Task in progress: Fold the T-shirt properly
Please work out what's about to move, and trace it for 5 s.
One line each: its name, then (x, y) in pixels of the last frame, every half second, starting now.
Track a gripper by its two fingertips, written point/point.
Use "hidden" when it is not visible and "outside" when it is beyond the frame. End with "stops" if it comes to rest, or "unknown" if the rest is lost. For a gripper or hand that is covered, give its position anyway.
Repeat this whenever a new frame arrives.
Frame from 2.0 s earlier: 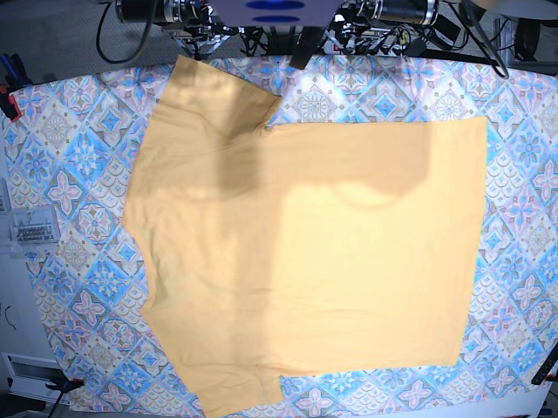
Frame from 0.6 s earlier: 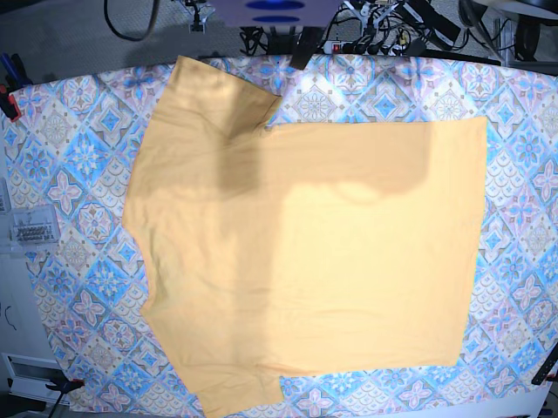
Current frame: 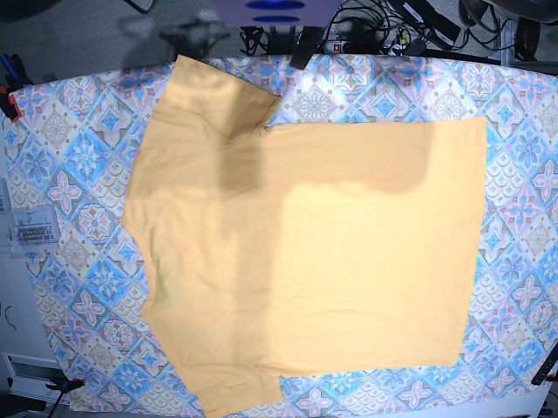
robot's left gripper: outside outside outside (418, 10)/(417, 10) (420, 58)/(414, 58) (396, 91)/(388, 90) (391, 124)/(383, 122) (384, 127)/(376, 126) (386, 128)/(378, 126) (383, 128)/(375, 126) (392, 121)/(384, 119)
robot's right gripper: outside outside outside outside (147, 23)/(146, 23) (139, 51)/(137, 51) (153, 78)/(151, 78) (141, 74)/(139, 75) (125, 55)/(124, 55) (108, 70)/(107, 70) (126, 89)/(123, 89)

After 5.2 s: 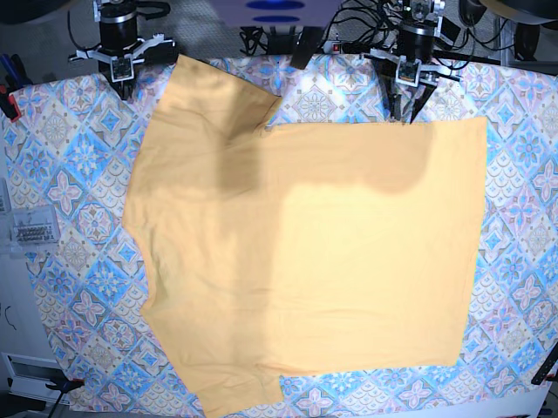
robot's left gripper: (406, 117)/(392, 113) (450, 112)/(436, 105) (442, 118)/(430, 108) (446, 125)/(435, 115) (445, 137)/(433, 127) (430, 113)/(415, 106) (411, 112)/(396, 113) (431, 100)/(422, 107) (445, 113)/(439, 121) (441, 110)/(435, 119) (435, 124)/(431, 133)
robot's right gripper: (127, 92)/(125, 92) (128, 92)/(126, 92) (128, 92)/(126, 92) (128, 97)/(126, 97) (129, 96)/(126, 97) (131, 95)/(129, 95) (139, 93)/(137, 93) stops

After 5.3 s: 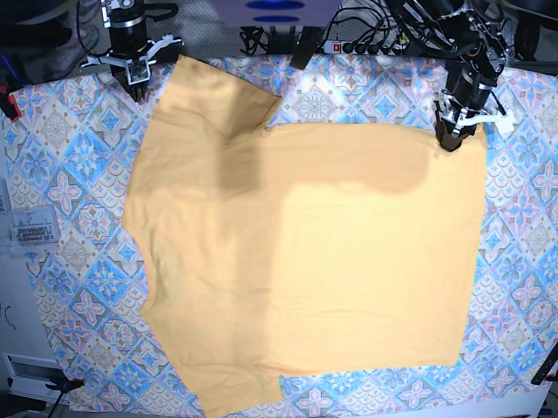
robot's left gripper: (435, 135)/(431, 145) (427, 141)/(426, 141) (424, 132)/(424, 133) stops
robot's right gripper: (139, 93)/(137, 94) (139, 93)/(136, 94) (149, 89)/(135, 94) (170, 65)/(158, 74) (179, 49)/(168, 58) (186, 45)/(175, 55) (185, 54)/(174, 64) (186, 44)/(175, 54) (186, 61)/(175, 71) (186, 67)/(175, 77) (194, 66)/(182, 77)

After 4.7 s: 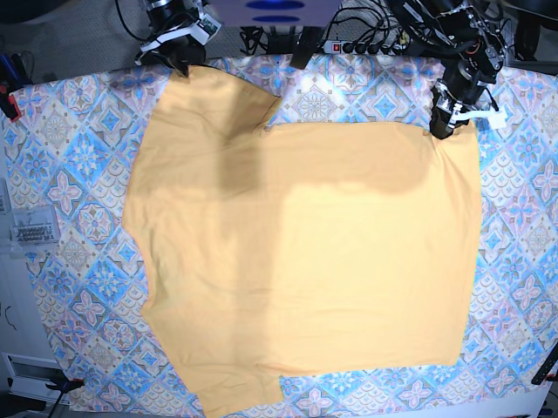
robot's left gripper: (424, 133)/(424, 133) (424, 133)/(424, 133) (432, 123)/(432, 123) (432, 104)/(432, 105) (436, 99)/(436, 99) (437, 117)/(436, 118) (430, 121)/(428, 126) (431, 137)/(429, 141) (428, 147)/(424, 156) (421, 145)/(417, 150) (419, 155)/(415, 160)
robot's right gripper: (190, 64)/(177, 76) (192, 68)/(188, 72) (176, 86)/(174, 87) (164, 74)/(163, 75) (159, 64)/(158, 65) (161, 59)/(160, 59) (161, 59)/(159, 60) (161, 59)/(160, 60) (160, 59)/(159, 59) (161, 59)/(160, 60) (161, 63)/(160, 64)

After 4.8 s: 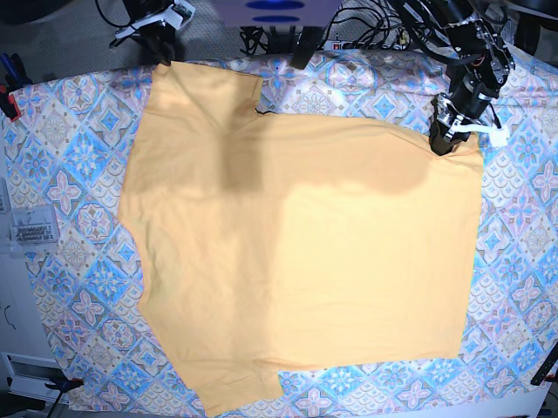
robot's left gripper: (418, 150)/(414, 155) (418, 145)/(415, 150) (399, 130)/(398, 134) (397, 123)/(396, 126) (423, 133)/(425, 138) (441, 128)/(444, 133) (440, 126)/(444, 134) (442, 138)/(448, 150) (442, 146)/(448, 158) (439, 149)/(447, 160) (441, 149)/(441, 149)

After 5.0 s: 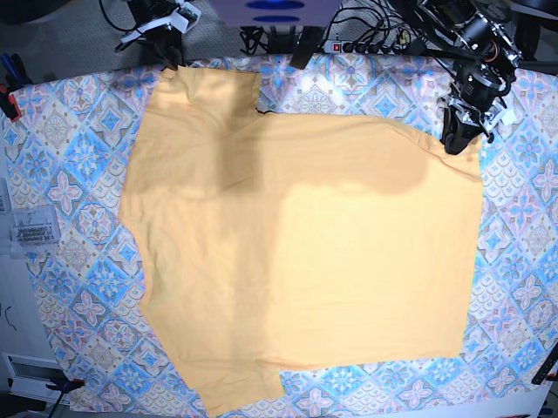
yellow T-shirt: (296, 233) (301, 225) (304, 206) (306, 192) (303, 199) (303, 213) (304, 225) (306, 228) (309, 232) (311, 235) (314, 239)
robot's left gripper: (441, 149)/(441, 149) (448, 108)/(449, 109) (453, 82)/(454, 83) (460, 69)/(460, 70) (473, 111)/(473, 112) (477, 152)/(476, 153) (470, 168)/(470, 168) (468, 175)/(468, 175) (470, 185)/(470, 186) (470, 185)/(470, 186) (472, 192)/(472, 192)
robot's right gripper: (168, 68)/(167, 68) (167, 60)/(166, 60) (157, 40)/(156, 40) (148, 25)/(147, 26) (145, 59)/(144, 59) (139, 112)/(138, 113) (149, 154)/(148, 155) (150, 189)/(148, 190) (162, 197)/(161, 197) (161, 224)/(159, 225) (161, 244)/(160, 245)

